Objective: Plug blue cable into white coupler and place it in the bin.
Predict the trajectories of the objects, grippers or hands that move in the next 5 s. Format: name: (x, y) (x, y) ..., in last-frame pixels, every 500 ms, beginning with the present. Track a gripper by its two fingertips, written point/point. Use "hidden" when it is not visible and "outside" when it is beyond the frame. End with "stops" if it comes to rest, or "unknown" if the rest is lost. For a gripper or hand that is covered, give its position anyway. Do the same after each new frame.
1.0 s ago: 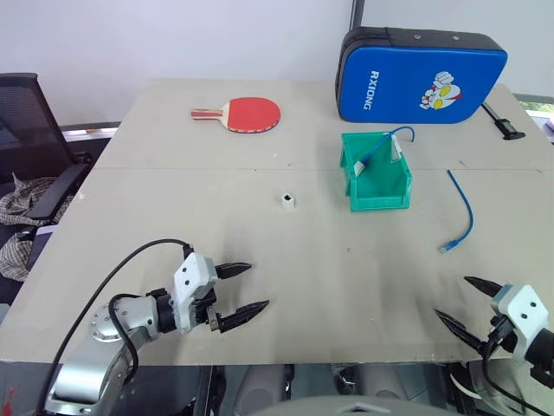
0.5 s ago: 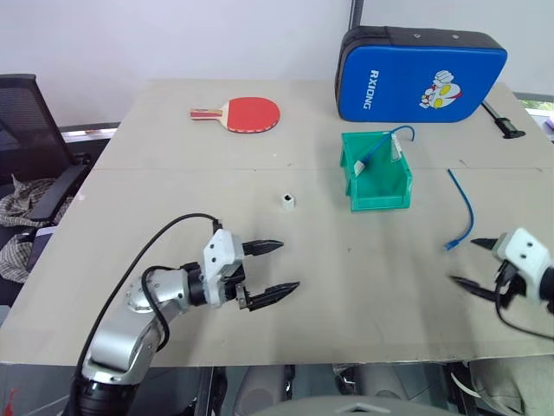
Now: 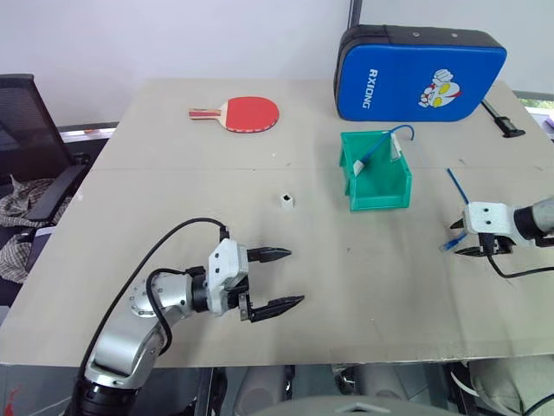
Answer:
blue network cable: (467, 216) (461, 227) (370, 242) (368, 243) (369, 243) (372, 243) (378, 248) (400, 245) (396, 248) (400, 243) (405, 243)
blue cable with white label and coupler: (383, 145) (372, 144) (383, 145) stops
left gripper: (292, 252)/(305, 297) (287, 250)/(304, 293) (283, 233)/(300, 267) (308, 230)/(321, 265) (321, 237)/(330, 262) (328, 250)/(332, 257) (338, 254)/(338, 257) (341, 254)/(342, 257) (322, 239)/(331, 260) (272, 205)/(290, 224) (286, 200)/(303, 216)
right gripper: (450, 227)/(454, 252) (428, 239)/(429, 247) (333, 246)/(337, 258) (381, 244)/(374, 285) (396, 254)/(378, 292) (387, 260)/(362, 285) (355, 244)/(341, 256) (345, 244)/(340, 249) (348, 245)/(344, 250) (353, 238)/(349, 243) (356, 239)/(351, 244)

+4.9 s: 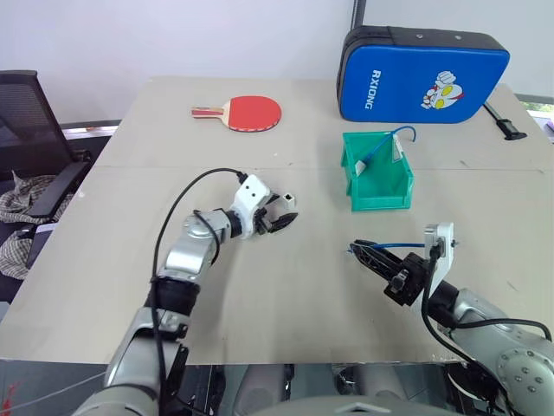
blue network cable: (402, 245) (416, 236) (405, 213) (384, 202) (376, 198) (369, 195) (362, 196) (354, 196) (373, 192) (428, 179) (418, 168)
white coupler: (288, 202) (308, 217) (328, 237) (332, 244) (332, 245) (331, 245) (330, 246) (329, 247) (337, 237) (361, 208) (363, 198)
left gripper: (280, 196)/(299, 213) (309, 215)/(319, 226) (332, 234)/(337, 248) (336, 242)/(340, 256) (335, 243)/(340, 257) (334, 243)/(339, 257) (333, 243)/(338, 257) (332, 244)/(337, 258) (328, 234)/(339, 261) (314, 224)/(328, 254) (304, 219)/(320, 247)
right gripper: (354, 241)/(350, 245) (361, 234)/(356, 239) (351, 230)/(348, 237) (337, 229)/(336, 237) (333, 231)/(333, 239) (329, 233)/(331, 242) (327, 235)/(328, 244) (325, 237)/(326, 245) (337, 226)/(335, 234) (373, 194)/(367, 201) (403, 188)/(389, 203)

